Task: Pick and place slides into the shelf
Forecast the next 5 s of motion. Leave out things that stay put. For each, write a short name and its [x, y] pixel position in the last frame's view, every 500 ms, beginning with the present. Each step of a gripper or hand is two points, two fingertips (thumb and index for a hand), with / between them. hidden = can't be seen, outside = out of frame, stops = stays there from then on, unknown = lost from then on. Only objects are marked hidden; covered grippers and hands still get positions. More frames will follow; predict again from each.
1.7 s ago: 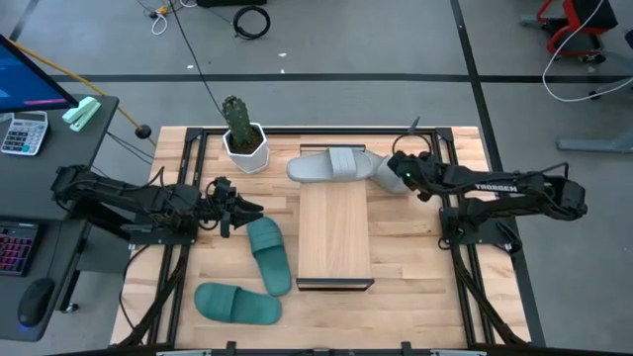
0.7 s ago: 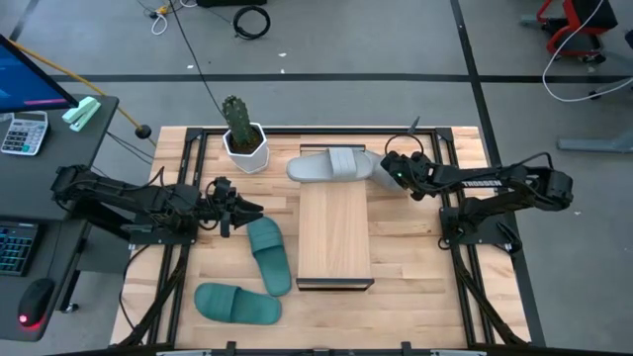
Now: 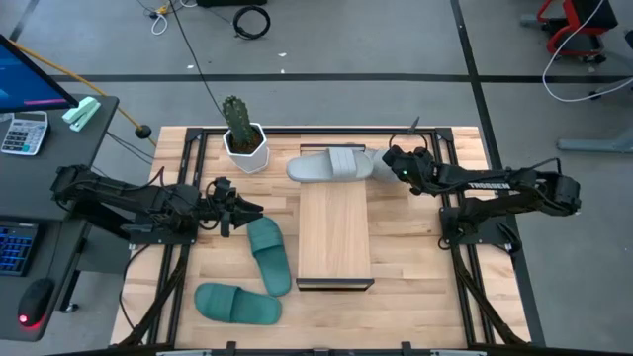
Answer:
robot's right gripper: [393, 163]/[393, 163] [402, 160]/[402, 160] [408, 167]/[408, 167] [409, 174]/[409, 174] [408, 173]/[410, 174] [404, 174]/[410, 178] [393, 167]/[398, 172] [393, 167]/[398, 173] [394, 166]/[397, 172] [395, 160]/[397, 167] [396, 160]/[398, 167]

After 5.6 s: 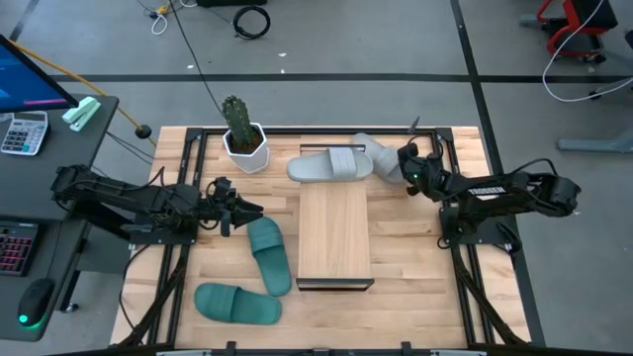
gray slide sandal: [383, 158] [395, 138] [405, 108] [418, 96] [422, 107] [422, 122] [417, 136] [406, 154] [393, 152] [391, 159] [391, 170]
robot's right gripper: [399, 157]/[400, 158] [402, 135]/[402, 135] [412, 99]/[412, 99] [423, 84]/[423, 84] [435, 100]/[435, 100] [431, 118]/[431, 118] [428, 128]/[428, 127] [420, 144]/[420, 144] [406, 151]/[405, 151] [389, 165]/[389, 164] [390, 174]/[389, 174]

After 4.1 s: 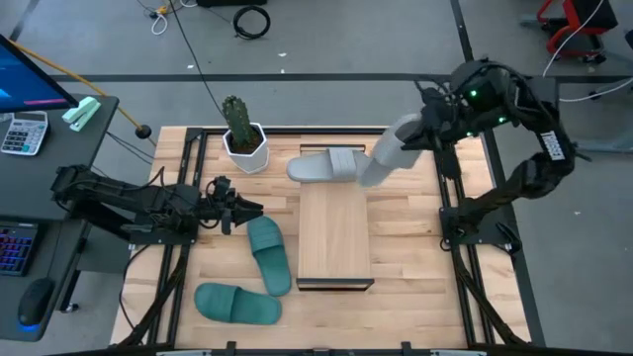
gray slide sandal: [391, 150] [391, 161] [391, 172] [393, 183] [400, 194] [394, 196] [388, 198] [385, 200] [377, 201] [357, 196] [340, 195]
robot's right gripper: [400, 150]/[400, 149] [389, 169]/[388, 168] [390, 176]/[390, 176] [405, 197]/[405, 196] [413, 208]/[413, 208] [398, 207]/[398, 207] [387, 208]/[386, 208] [381, 206]/[380, 206] [376, 213]/[375, 213] [351, 202]/[351, 202] [335, 205]/[335, 205]

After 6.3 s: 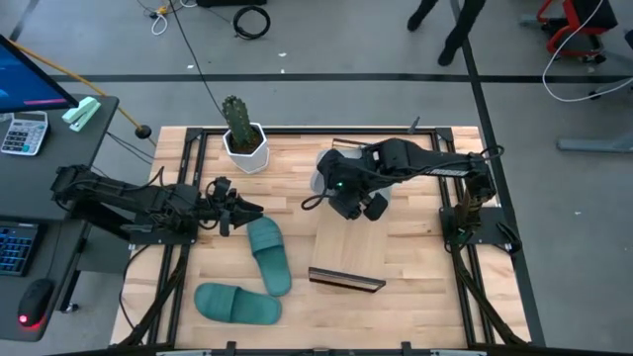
human hand on the right: outside outside outside [514, 28]/[518, 32] [514, 36]/[518, 40] [512, 38]/[516, 41] stops
robot's right gripper: [339, 193]/[339, 193] [339, 200]/[338, 200] [328, 208]/[327, 207] [329, 201]/[325, 196] [328, 197]/[324, 188] [335, 175]/[340, 168] [347, 192]/[354, 187] [352, 184]/[357, 186] [349, 188]/[355, 192] [345, 185]/[352, 190] [348, 185]/[349, 186]

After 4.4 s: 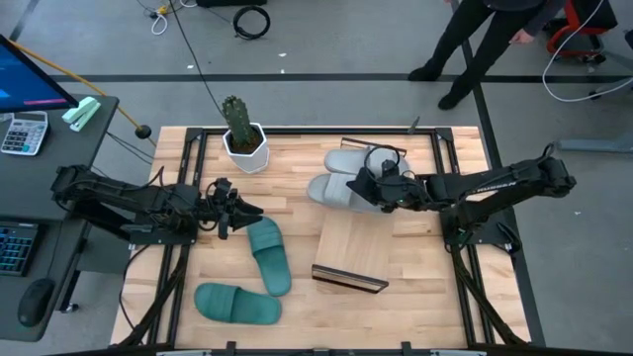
robot's right gripper: [346, 184]/[353, 189] [347, 185]/[350, 187] [351, 181]/[351, 182] [354, 181]/[354, 181] [355, 185]/[355, 185] [358, 182]/[358, 182] [360, 181]/[360, 181] [355, 181]/[359, 184] [355, 180]/[361, 184] [359, 174]/[365, 178] [377, 163]/[384, 166]

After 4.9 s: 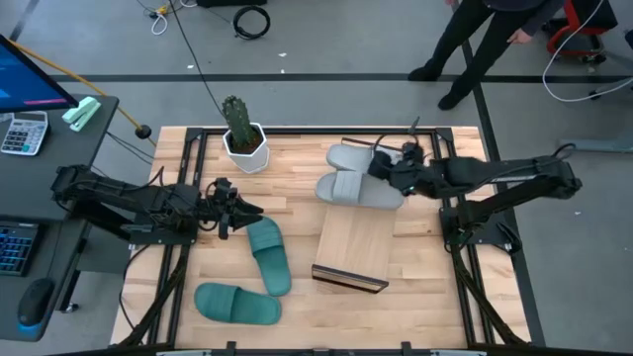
human hand on the right: [507, 41]/[512, 44] [508, 40]/[513, 43] [512, 40]/[517, 43] [495, 26]/[500, 29] [482, 8]/[486, 11] outside outside outside outside outside outside
robot's left gripper: [264, 211]/[263, 217] [263, 219]/[261, 225] [261, 241]/[260, 245] [265, 235]/[266, 240] [263, 239]/[263, 242] [271, 243]/[273, 245] [252, 278]/[257, 283] [238, 265]/[241, 265] [239, 255]/[241, 256] [242, 258]/[242, 258] [245, 279]/[245, 279]
robot's right gripper: [370, 165]/[376, 169] [392, 183]/[400, 184] [403, 210]/[411, 208] [414, 239]/[420, 235] [420, 254]/[425, 248] stops

